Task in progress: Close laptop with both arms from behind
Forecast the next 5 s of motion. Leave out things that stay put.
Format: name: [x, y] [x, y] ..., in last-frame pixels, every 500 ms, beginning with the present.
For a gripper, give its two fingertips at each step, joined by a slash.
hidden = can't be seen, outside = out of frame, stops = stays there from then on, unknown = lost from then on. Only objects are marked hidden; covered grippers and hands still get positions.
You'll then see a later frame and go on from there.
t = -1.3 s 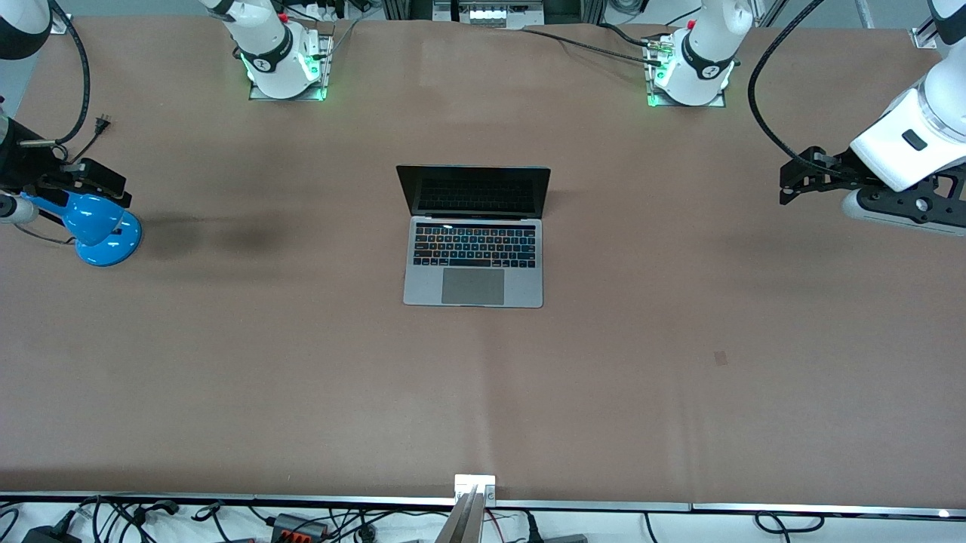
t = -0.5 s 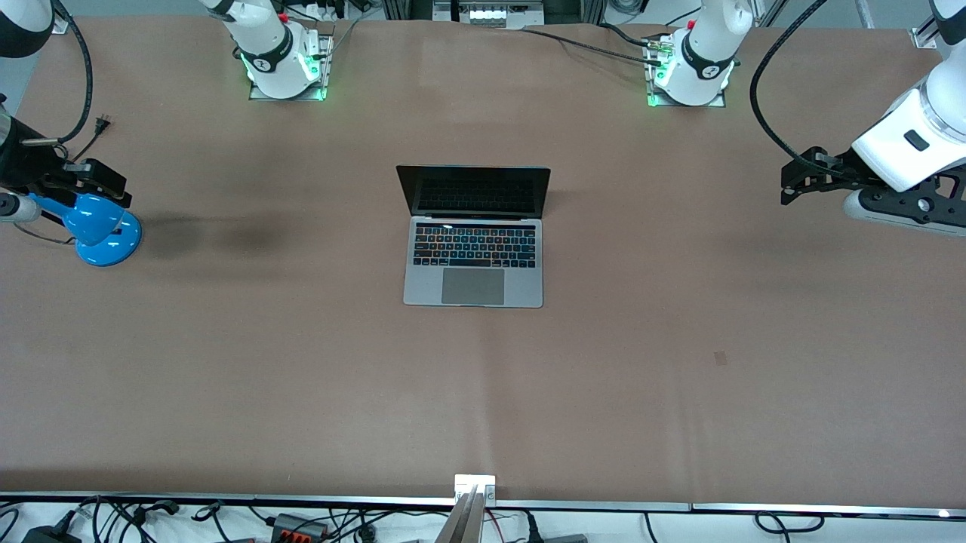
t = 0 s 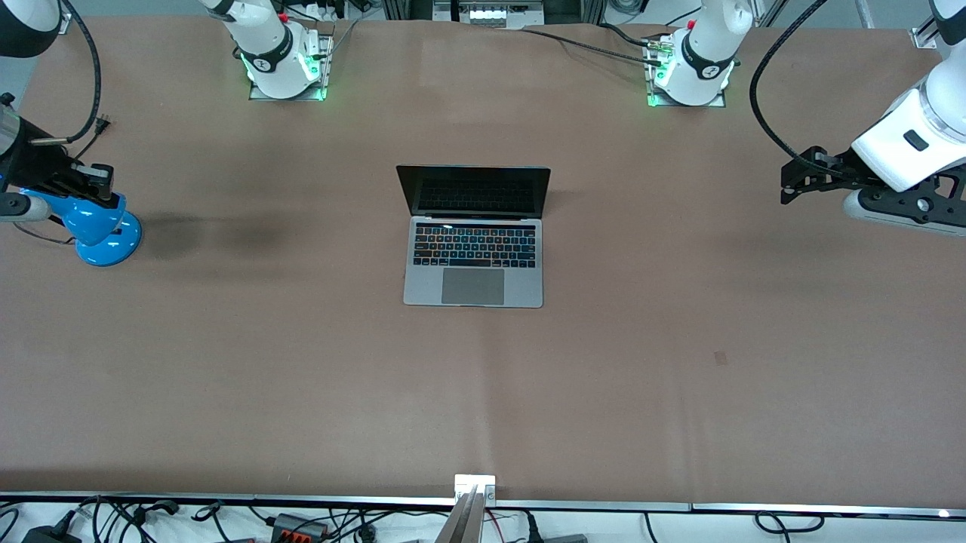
silver laptop: [474, 237] [474, 237] [474, 237] [474, 237] [474, 237] [474, 237] [474, 237] [474, 239] [474, 245] [474, 254] [474, 261]
robot's left gripper: [784, 199]/[849, 211] [782, 193]/[840, 204] [787, 185]/[797, 187] [729, 164]/[730, 164] [607, 152]/[608, 152] [552, 136]/[553, 136] [536, 131]/[536, 131] [526, 146]/[527, 146] [523, 171]/[523, 171] [534, 201]/[535, 202] [531, 218]/[531, 218]
robot's right gripper: [109, 204]/[117, 204] [147, 201]/[148, 201] [216, 199]/[216, 198] [270, 199]/[271, 199] [330, 191]/[331, 191] [382, 160]/[382, 160] [403, 151]/[404, 151] [411, 161]/[411, 161] [417, 174]/[417, 174] [419, 197]/[419, 197] [420, 213]/[420, 213]

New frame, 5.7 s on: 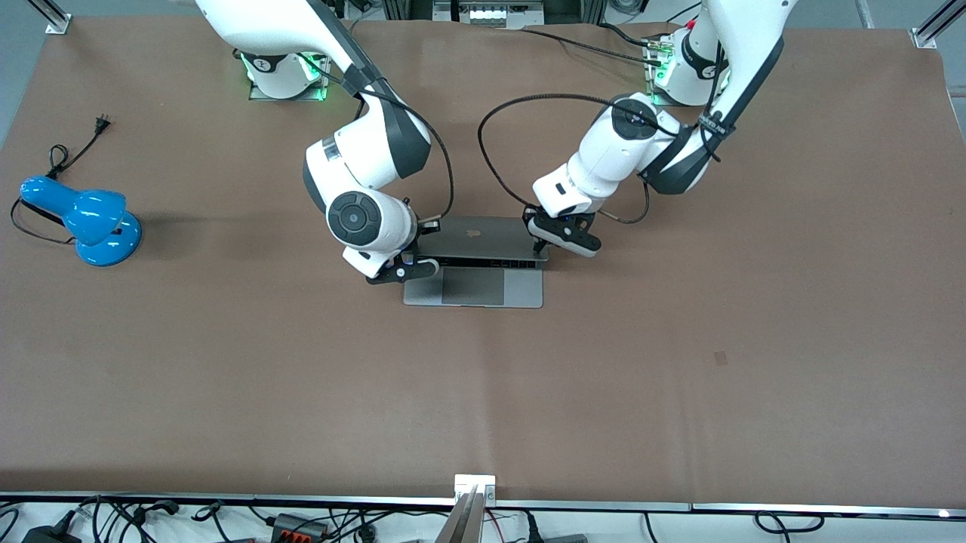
robot's left gripper: [535, 246]/[535, 247] [533, 265]/[533, 265] [529, 277]/[530, 277] [523, 279]/[523, 280] [522, 284]/[522, 284] [521, 286]/[521, 286] [527, 293]/[528, 293] [559, 272]/[560, 272] [629, 251]/[630, 251] [705, 247]/[726, 254] [758, 211]/[814, 223]
robot's right gripper: [415, 231]/[415, 231] [418, 244]/[419, 243] [423, 256]/[423, 256] [427, 269]/[427, 269] [428, 273]/[428, 273] [430, 273]/[430, 273] [432, 276]/[432, 276] [433, 278]/[434, 278] [393, 287]/[424, 284] [330, 290]/[377, 290] [238, 286]/[288, 291]

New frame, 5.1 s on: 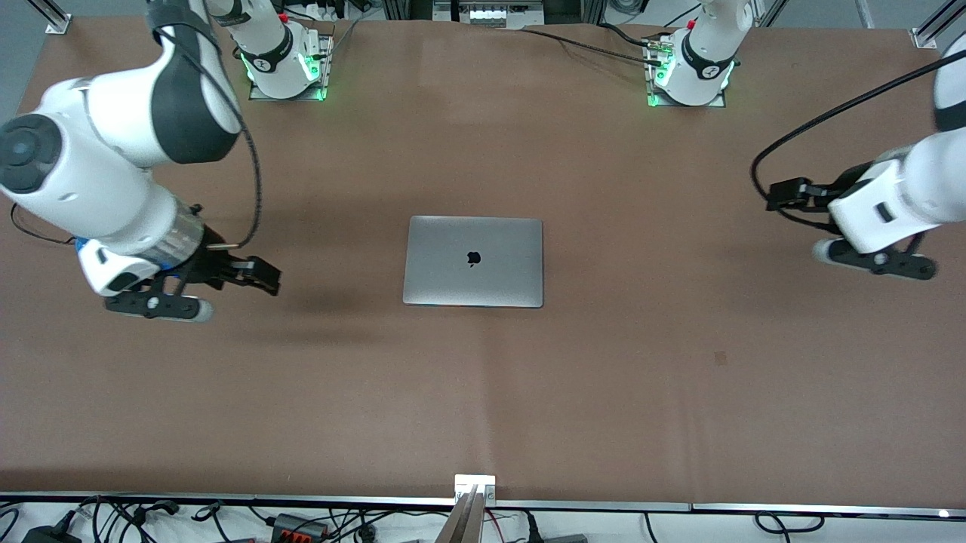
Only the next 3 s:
robot's left gripper: [767, 206]/[824, 218] [836, 214]/[897, 215] [812, 201]/[872, 201] [804, 181]/[863, 183] stops
robot's right gripper: [225, 285]/[276, 290] [142, 279]/[193, 288] [77, 262]/[128, 268] [65, 238]/[121, 242] [71, 220]/[128, 222] [74, 193]/[130, 194] [74, 184]/[130, 185]

